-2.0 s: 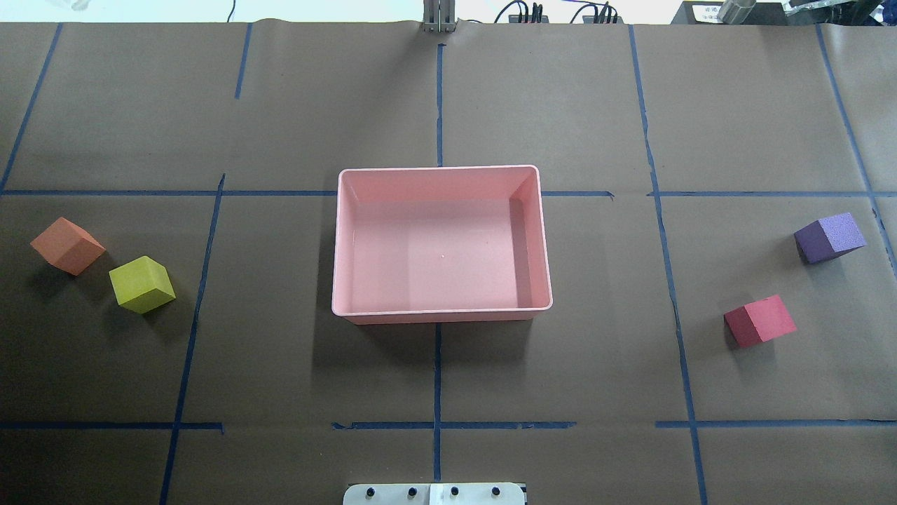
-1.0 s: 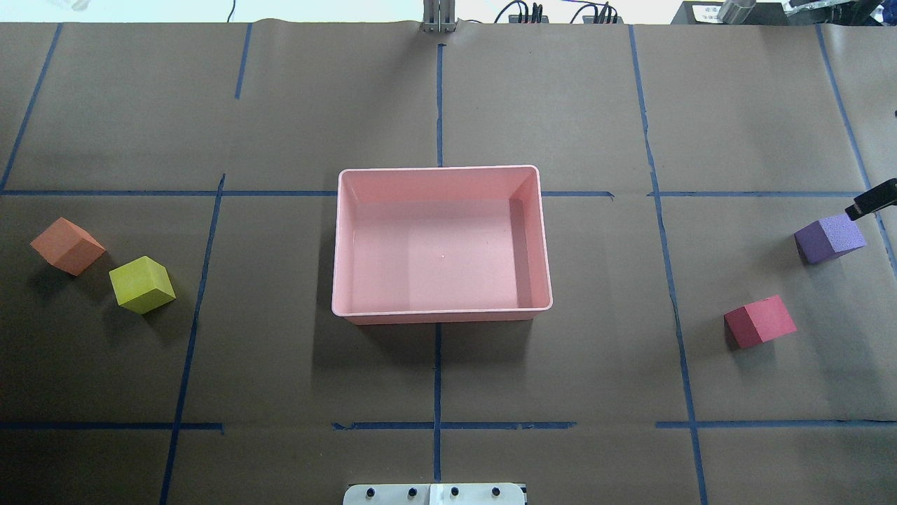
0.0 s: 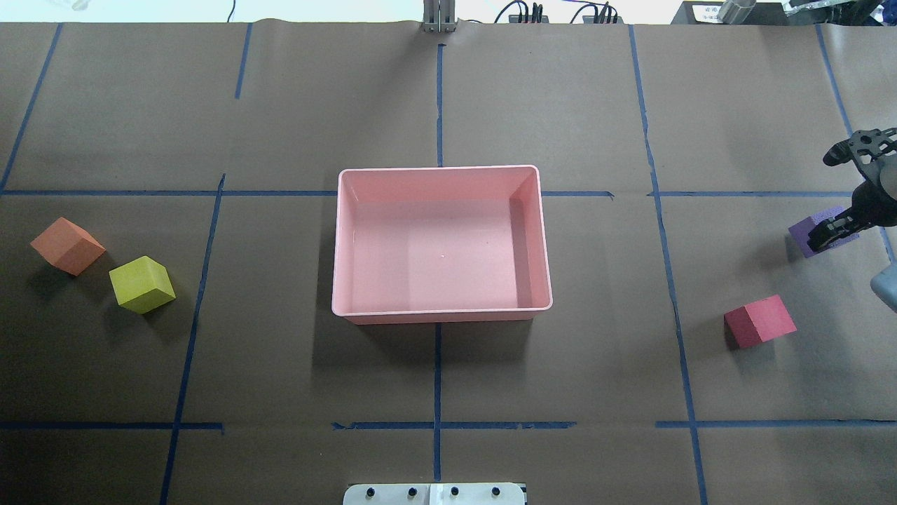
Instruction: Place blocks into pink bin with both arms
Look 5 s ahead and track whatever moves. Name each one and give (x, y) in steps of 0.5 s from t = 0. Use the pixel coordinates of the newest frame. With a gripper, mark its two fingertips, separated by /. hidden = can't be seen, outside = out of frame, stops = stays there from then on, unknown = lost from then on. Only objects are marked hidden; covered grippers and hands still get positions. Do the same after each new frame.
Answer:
purple block: (823, 231) (724, 214) (625, 196) (511, 233) (397, 273) (388, 276) stops
orange block: (67, 245) (67, 245) (67, 245) (67, 245) (67, 245) (68, 245) (73, 247) (87, 240) (129, 191) (251, 168) (379, 199)
robot's left gripper: outside outside outside outside outside/(20, 216) (24, 220)/(66, 242) (45, 242)/(84, 264) (75, 244)/(99, 258) (103, 175)/(130, 186) (219, 155)/(253, 157) (369, 199)/(405, 195)
robot's right gripper: (809, 246)/(842, 233) (759, 209)/(791, 203) (609, 196)/(645, 199) (467, 233)/(508, 242) (438, 244)/(499, 257) (459, 253)/(522, 265) (473, 251)/(536, 261) (516, 222)/(579, 226) (608, 209)/(670, 202) (718, 220)/(777, 204) (797, 261)/(850, 240)

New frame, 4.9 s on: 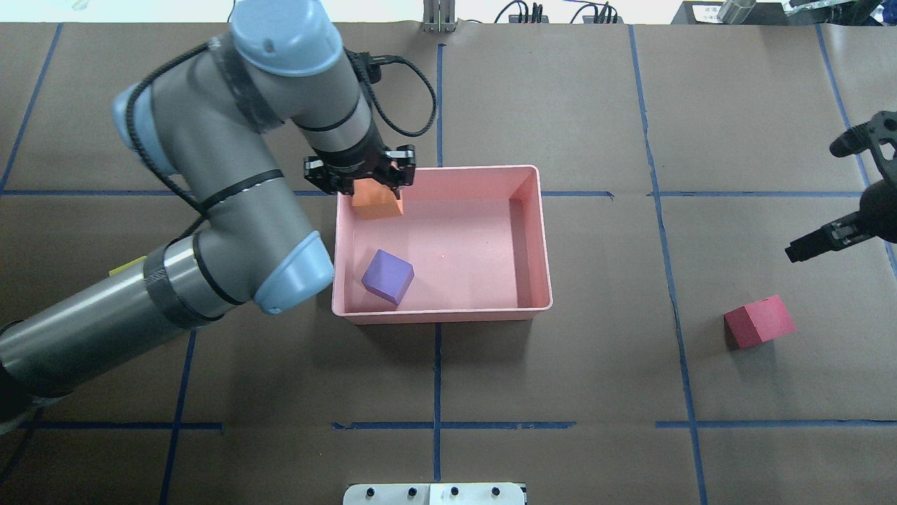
orange block: (376, 196) (400, 216) stops
red block: (760, 321) (760, 321) (760, 321) (760, 321) (757, 321) (711, 301) (634, 265) (544, 244) (522, 260) (513, 281) (512, 285)
robot's left gripper: (354, 196)/(389, 193) (387, 201)/(445, 194) (386, 202)/(445, 194) (385, 202)/(444, 195) (382, 203)/(441, 196) (342, 205)/(401, 205) (249, 201)/(302, 219) (172, 222)/(219, 247) (134, 244)/(176, 272) (130, 246)/(162, 284) (128, 249)/(155, 289)
robot's right gripper: (788, 254)/(842, 234) (819, 283)/(870, 264) (771, 293)/(821, 280) (751, 322)/(800, 307) (741, 335)/(784, 321) (721, 322)/(754, 314) (625, 268)/(662, 268) (516, 241)/(556, 249) (472, 241)/(532, 255) (482, 246)/(542, 258) (487, 249)/(548, 260)

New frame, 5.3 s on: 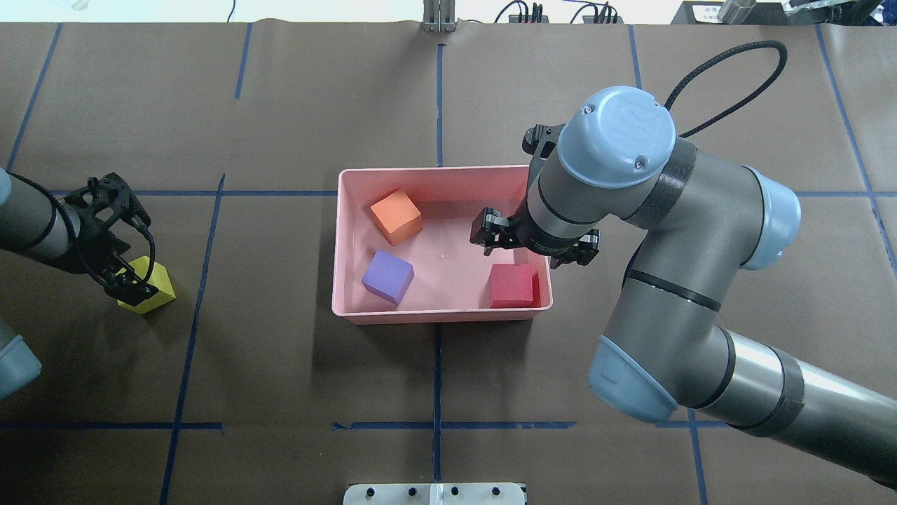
yellow block: (142, 285) (142, 285) (147, 285) (157, 262) (171, 226) (236, 193) (347, 201) (422, 256) (438, 290) stops
robot's left gripper: (127, 252)/(152, 292) (124, 261)/(150, 299) (128, 275)/(152, 311) (142, 284)/(160, 310) (149, 236)/(168, 256) (215, 182)/(245, 192) (335, 205)/(372, 205) (387, 232)/(443, 228) (242, 207)/(300, 221) (12, 152)/(65, 177) outside
robot's right gripper: (490, 250)/(550, 262) (496, 255)/(555, 267) (498, 258)/(557, 269) (500, 249)/(561, 258) (535, 220)/(595, 222) (647, 199)/(705, 189) (798, 191)/(849, 169) (860, 207)/outside outside outside outside

